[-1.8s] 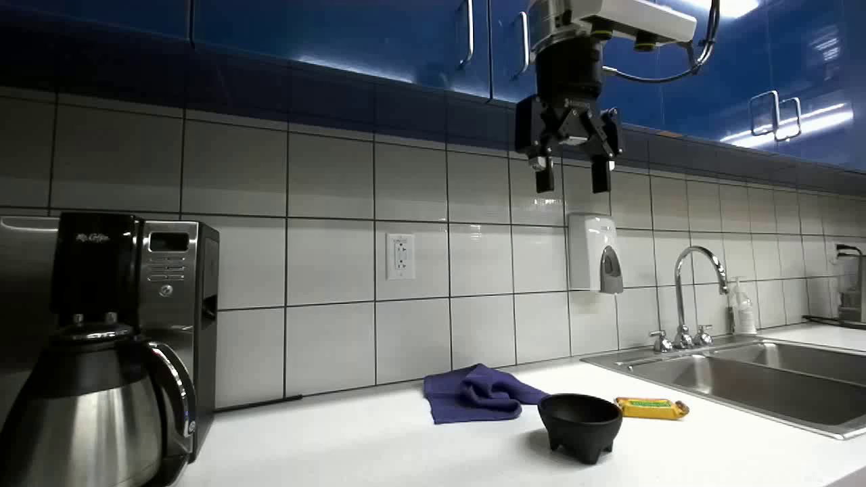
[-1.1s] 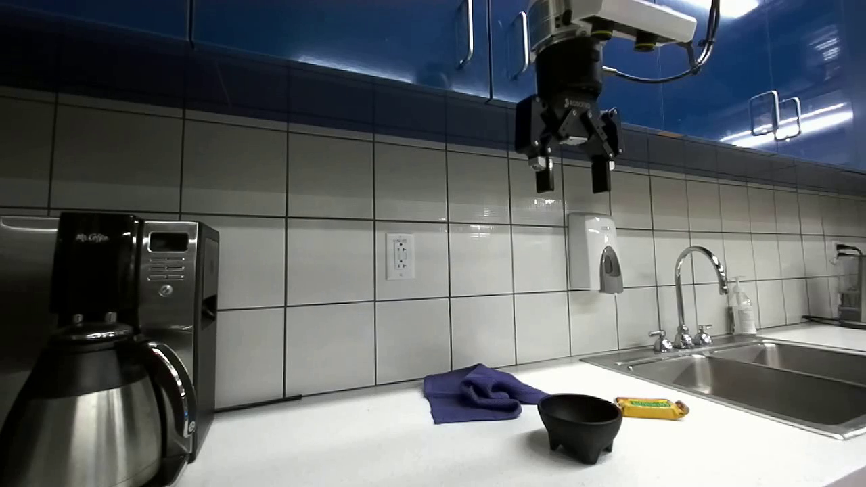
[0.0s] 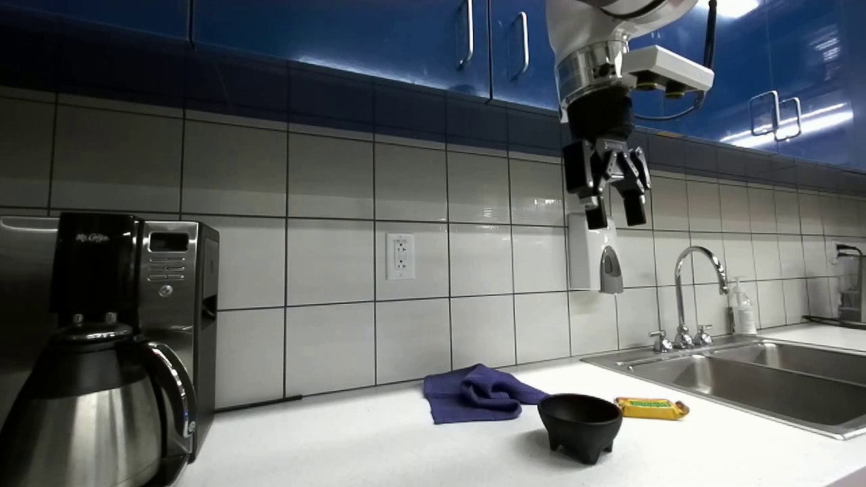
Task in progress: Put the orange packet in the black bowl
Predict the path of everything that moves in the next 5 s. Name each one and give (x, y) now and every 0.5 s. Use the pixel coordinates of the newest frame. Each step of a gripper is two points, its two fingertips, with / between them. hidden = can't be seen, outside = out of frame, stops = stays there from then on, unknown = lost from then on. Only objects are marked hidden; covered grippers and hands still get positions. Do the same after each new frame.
gripper: (633, 225)/(601, 228) (657, 244)/(640, 251) (665, 271)/(658, 280) (646, 302)/(641, 313) (639, 318)/(633, 331) (644, 332)/(640, 345) (655, 344)/(655, 358) (665, 356)/(671, 371) (664, 369)/(673, 383) (651, 376)/(661, 391) (646, 385)/(656, 401)

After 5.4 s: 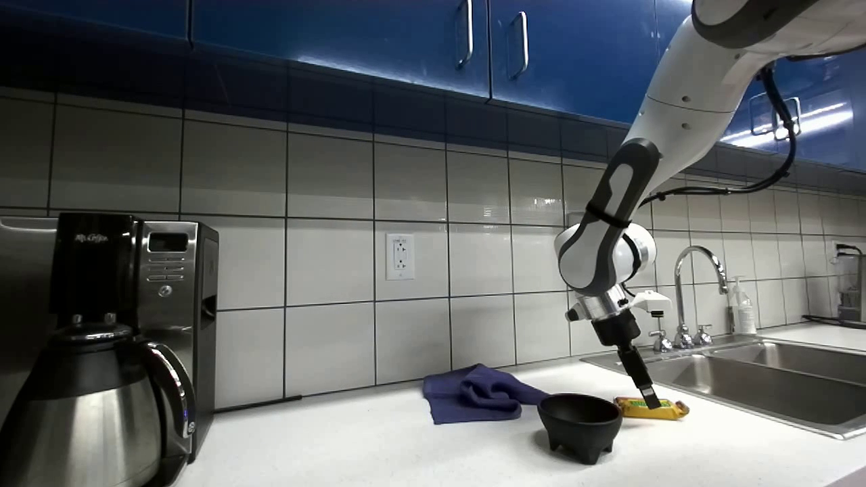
orange snack packet: (651, 409) (651, 409) (651, 408) (647, 403) (640, 382) (633, 373) (624, 371) (614, 373) (606, 377) (607, 386) (599, 404)
gripper: (645, 390)/(657, 406) (649, 399)/(660, 414) (655, 408)/(660, 416) (652, 403)/(657, 410) (644, 383)/(649, 390) (636, 373)/(642, 380) (625, 371)/(633, 379) (613, 372)/(622, 381) (605, 376)/(616, 386) (604, 386)/(617, 395) (604, 387)/(626, 402)

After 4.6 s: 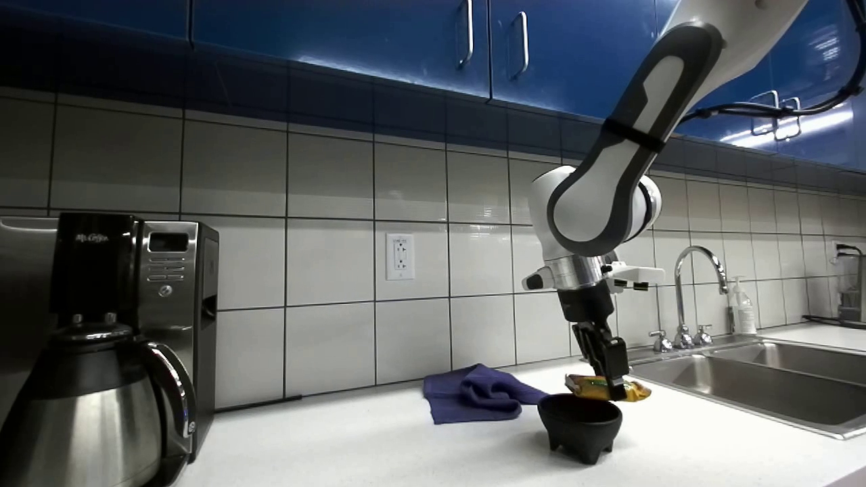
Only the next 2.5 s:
orange snack packet: (608, 388) (597, 409) stops
gripper: (606, 388)/(619, 397) (603, 384)/(628, 402) (600, 375)/(629, 395) (616, 366)/(631, 385) (651, 365)/(653, 382) (698, 372)/(703, 389)

